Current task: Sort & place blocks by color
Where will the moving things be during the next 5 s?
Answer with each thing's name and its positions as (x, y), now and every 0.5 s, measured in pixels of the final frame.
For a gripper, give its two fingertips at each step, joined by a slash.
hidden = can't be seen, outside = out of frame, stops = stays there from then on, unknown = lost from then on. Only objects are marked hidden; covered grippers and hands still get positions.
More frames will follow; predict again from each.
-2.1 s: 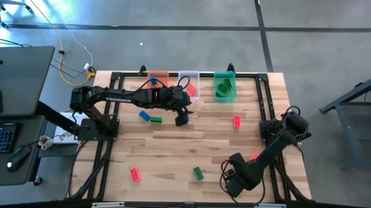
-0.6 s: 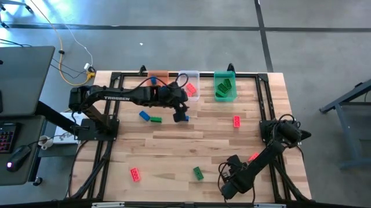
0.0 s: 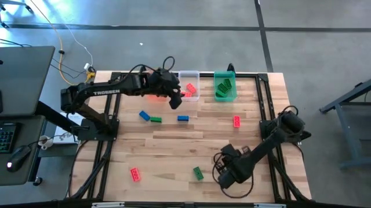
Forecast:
blue block: hidden (211, 129) (198, 120) (190, 111) (187, 104) (186, 101) (186, 99) hidden hidden hidden hidden
robot's left gripper: (180, 87)/(184, 94) (182, 93)/(186, 98) (185, 101)/(187, 106) (184, 101)/(188, 106) (185, 101)/(188, 106) (187, 101)/(188, 103) (187, 99)/(188, 101) (175, 89)/(176, 91) (159, 81)/(161, 82) (156, 85)/(158, 87) (158, 88)/(160, 89)
robot's right gripper: (228, 155)/(231, 153) (213, 134)/(216, 131) (200, 123)/(202, 119) (192, 112)/(193, 108) (189, 106)/(190, 102) (188, 105)/(189, 101) (188, 105)/(191, 98) (190, 110)/(195, 100) (190, 114)/(196, 104) stops

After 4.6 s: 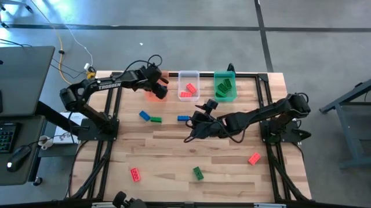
robot's left gripper: (157, 86)/(159, 88) (157, 87)/(159, 88) (154, 84)/(159, 89) (159, 82)/(163, 88) (160, 91)/(164, 97) (161, 98)/(164, 104) (161, 99)/(165, 106) stops
robot's right gripper: (190, 116)/(196, 106) (190, 117)/(196, 107) (195, 117)/(200, 107) (207, 113)/(214, 106) (222, 115)/(230, 109) (230, 115)/(238, 109) (232, 111)/(241, 105) (235, 115)/(244, 111) (235, 122)/(244, 120) (234, 124)/(244, 123) (235, 124)/(243, 124)

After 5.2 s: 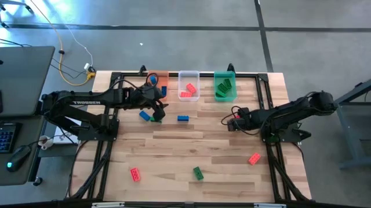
red block: (236, 120) (226, 119) (214, 109) (204, 103) (196, 107) (192, 111) (191, 111) (191, 110) (189, 101) (185, 90) (185, 86)
robot's left gripper: (165, 97)/(168, 104) (166, 97)/(170, 103) (174, 102)/(178, 106) (180, 102)/(183, 106) (184, 104)/(186, 108) (186, 107)/(189, 112) (189, 109)/(191, 112) (190, 109)/(191, 111) (188, 101)/(189, 103) (183, 88)/(185, 90) (186, 84)/(188, 86)
robot's right gripper: (237, 125)/(241, 124) (227, 124)/(230, 123) (211, 114)/(214, 112) (204, 104)/(207, 100) (197, 109)/(199, 105) (192, 114)/(194, 110) (191, 115)/(192, 111) (191, 114)/(194, 108) (193, 113)/(198, 105) (192, 117)/(197, 109) (191, 119)/(196, 110)

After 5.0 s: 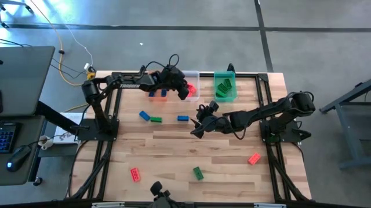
green block: (156, 120) (156, 120) (156, 120) (156, 120) (156, 120) (156, 120) (156, 120) hidden hidden (184, 127) (188, 124)
robot's left gripper: (186, 84)/(188, 86) (185, 81)/(189, 86) (173, 87)/(177, 95) (163, 103)/(163, 112) (155, 112)/(154, 121) (153, 115)/(152, 124) (154, 116)/(153, 122) (156, 118)/(156, 120) (167, 120)/(167, 122) (183, 124)/(182, 127) (187, 123)/(187, 126)
robot's right gripper: (191, 119)/(196, 110) (191, 120)/(196, 112) (192, 121)/(196, 113) (193, 122)/(197, 114) (193, 123)/(197, 115) (193, 123)/(197, 115) (193, 123)/(197, 115) (193, 123)/(197, 115) (189, 130)/(192, 120) (187, 131)/(189, 121) (187, 129)/(188, 122)

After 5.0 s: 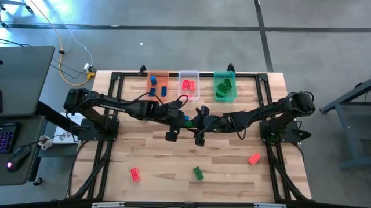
green block: (188, 124) (188, 124) (191, 120) (201, 112) hidden hidden hidden hidden (221, 91) stops
robot's left gripper: (187, 123)/(187, 126) (188, 121)/(187, 126) (183, 113)/(183, 123) (165, 120)/(165, 129) (155, 134)/(154, 143) (151, 130)/(150, 139) (145, 123)/(143, 131) (141, 116)/(140, 125) (144, 111)/(142, 119) stops
robot's right gripper: (187, 129)/(188, 122) (187, 126)/(188, 124) (193, 123)/(194, 121) (203, 109)/(204, 107) (218, 93)/(219, 91) (226, 88)/(228, 86) (224, 87)/(227, 85) (222, 85)/(227, 81) (221, 81)/(226, 76) stops

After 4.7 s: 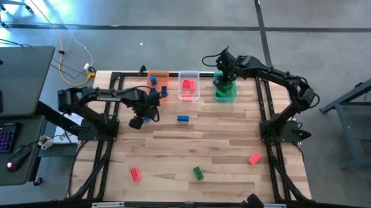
blue block: (144, 116) (145, 116) (145, 116) hidden hidden hidden (162, 87) (162, 89) (162, 91) hidden hidden
robot's left gripper: (146, 113)/(142, 120) (147, 112)/(143, 119) (146, 115)/(145, 118) (151, 110)/(150, 114) (158, 95)/(158, 99) (158, 84)/(159, 88) (159, 85)/(160, 90) (158, 82)/(160, 90) (158, 81)/(160, 89) (160, 84)/(162, 92) (161, 85)/(163, 93)
robot's right gripper: (221, 81)/(226, 76) (220, 81)/(226, 76) (220, 81)/(226, 77) (216, 90)/(220, 86) (216, 108)/(220, 103) (218, 121)/(222, 116) (224, 136)/(228, 130) (230, 151)/(234, 144) (240, 161)/(242, 154) (251, 165)/(250, 157) (258, 163)/(254, 154)

